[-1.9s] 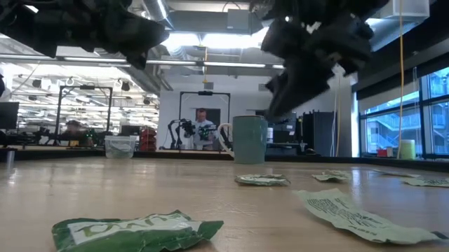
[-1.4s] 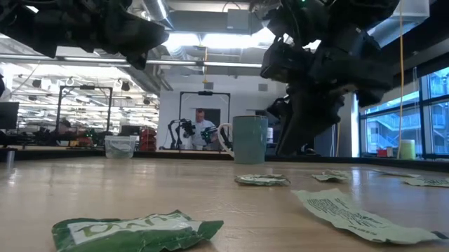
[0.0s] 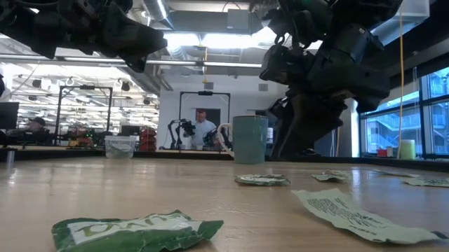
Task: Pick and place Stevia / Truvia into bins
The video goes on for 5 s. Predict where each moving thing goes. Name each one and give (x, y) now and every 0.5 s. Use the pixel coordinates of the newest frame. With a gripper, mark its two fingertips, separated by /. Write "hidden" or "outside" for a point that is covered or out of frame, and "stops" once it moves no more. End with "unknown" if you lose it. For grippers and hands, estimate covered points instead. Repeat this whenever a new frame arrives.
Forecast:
light green sweetener packet: (261, 178) (257, 176) (243, 157) (214, 112) (193, 77) (188, 73) (185, 70) (183, 68) (181, 65) (179, 70) (171, 95)
robot's left gripper: (167, 43)/(164, 38) (167, 44)/(164, 39) (166, 50)/(162, 46) (175, 71)/(176, 65) (176, 72)/(177, 65) (175, 75)/(177, 64) (175, 73)/(176, 61) (175, 64)/(176, 60) (175, 64)/(175, 54) (175, 60)/(175, 60) (168, 103)/(168, 102)
robot's right gripper: (281, 158)/(274, 157) (282, 184)/(275, 181) (277, 172)/(276, 172) (217, 96)/(217, 96) (209, 83)/(209, 82) (202, 75)/(202, 75) (196, 68)/(196, 68) (197, 68)/(197, 68) (195, 66)/(195, 66) (195, 66)/(195, 66) (247, 95)/(247, 94)

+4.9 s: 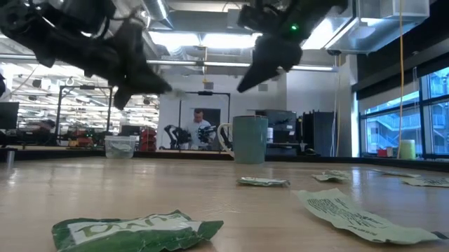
light green sweetener packet: (176, 94) (149, 102) (134, 118) (119, 135) (118, 140) (119, 143) stops
dark green Truvia packet: (263, 181) (263, 181) (263, 181) (263, 181) (263, 181) (263, 181) (263, 181) (263, 181) (263, 181) (264, 180) (257, 170)
robot's left gripper: (171, 91)/(171, 91) (146, 97)/(146, 97) (126, 109)/(126, 109) (116, 130)/(117, 130) (114, 134)/(116, 136) (129, 113)/(134, 116) (179, 84)/(181, 80) (177, 63)/(176, 56) (176, 63)/(175, 56) (175, 67)/(174, 60) (175, 69)/(174, 63)
robot's right gripper: (241, 91)/(241, 89) (249, 94)/(251, 94) (249, 94)/(250, 94) (249, 94)/(250, 94) (249, 95)/(250, 94) (249, 95)/(250, 94) (249, 90)/(247, 90) (266, 101)/(260, 103) (274, 163)/(264, 162) (274, 181)/(268, 178) (270, 179)/(269, 178)

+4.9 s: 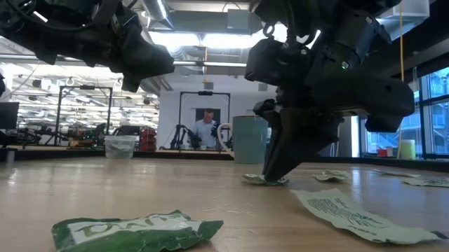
dark green Truvia packet: (265, 180) (227, 130) (193, 87) (182, 72) (176, 65) (176, 67) (177, 83) (153, 92) (125, 108) (119, 128) (120, 143)
robot's left gripper: (175, 69)/(174, 63) (174, 70)/(174, 62) (174, 73)/(175, 60) (174, 75)/(176, 61) (174, 69)/(175, 61) (175, 65)/(175, 64) (175, 75)/(175, 75) (150, 92)/(150, 92) (124, 104)/(124, 104) (116, 126)/(116, 126) (120, 138)/(120, 138)
robot's right gripper: (272, 181)/(271, 181) (234, 131)/(234, 131) (196, 82)/(196, 81) (185, 65)/(185, 64) (182, 61)/(182, 61) (183, 63)/(183, 62) (232, 80)/(231, 77) (246, 103)/(246, 100) stops

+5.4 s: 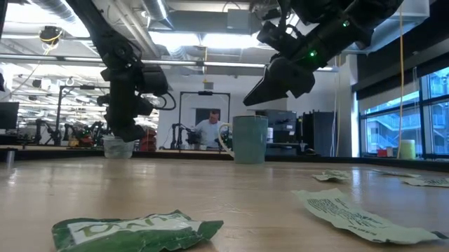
light green sweetener packet: (337, 174) (337, 174) (337, 174) (337, 174) (337, 174) (338, 173) (339, 173) (323, 160) (262, 118) (223, 87) (196, 68)
robot's left gripper: (118, 138)/(120, 140) (134, 118)/(138, 122) (184, 88)/(186, 86) (190, 60)/(189, 53) (187, 54)/(185, 47) (187, 55)/(185, 49) (187, 61)/(185, 54) (187, 61)/(186, 55) (188, 70)/(190, 62) (187, 74)/(191, 65) (189, 68)/(192, 58)
robot's right gripper: (245, 103)/(246, 101) (246, 105)/(246, 102) (270, 125)/(269, 122) (328, 129)/(330, 129) (330, 138)/(332, 138) (338, 165)/(340, 163) (343, 179)/(344, 178) (333, 168)/(333, 168) (256, 107)/(256, 107) (211, 70)/(211, 70) (202, 61)/(202, 61)

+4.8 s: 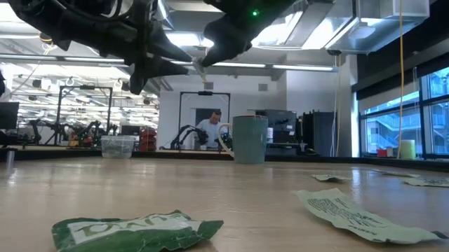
light green sweetener packet: (199, 69) (192, 66) (190, 66) (191, 66) (164, 95) (136, 116) (116, 132) (117, 141) stops
robot's left gripper: (188, 71)/(191, 62) (189, 68)/(192, 59) (190, 67)/(191, 61) (190, 65)/(190, 65) (170, 97)/(170, 97) (128, 103)/(128, 103) (117, 128)/(118, 128) (118, 139)/(119, 140) (123, 129)/(126, 132) (160, 101)/(164, 100) (171, 90)/(172, 85)
robot's right gripper: (205, 63)/(205, 63) (199, 60)/(200, 60) (197, 59)/(197, 58) (199, 61)/(200, 61) (227, 82)/(230, 81) (226, 86)/(229, 85) (226, 86)/(229, 85) (227, 87)/(230, 86) (228, 89)/(231, 88) (290, 125)/(290, 124) (362, 140)/(365, 137)

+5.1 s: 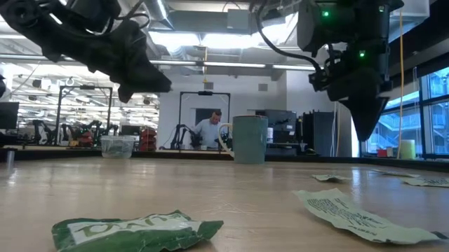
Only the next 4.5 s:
light green sweetener packet: (396, 174) (396, 174) (396, 172) (380, 167) (298, 87) (225, 10) (220, 5) (222, 4) (224, 3) (218, 46)
robot's left gripper: (170, 90)/(171, 85) (169, 87)/(170, 83) (169, 87)/(170, 83) (169, 88)/(170, 84) (170, 86)/(171, 83) (186, 32)/(182, 21) (221, 10)/outside outside outside (229, 35)/(229, 35)
robot's right gripper: (363, 140)/(366, 137) (380, 156)/(382, 153) (383, 178)/(386, 175) (381, 175)/(381, 175) (267, 113)/(267, 113) outside outside outside outside (243, 11)/(239, 22)

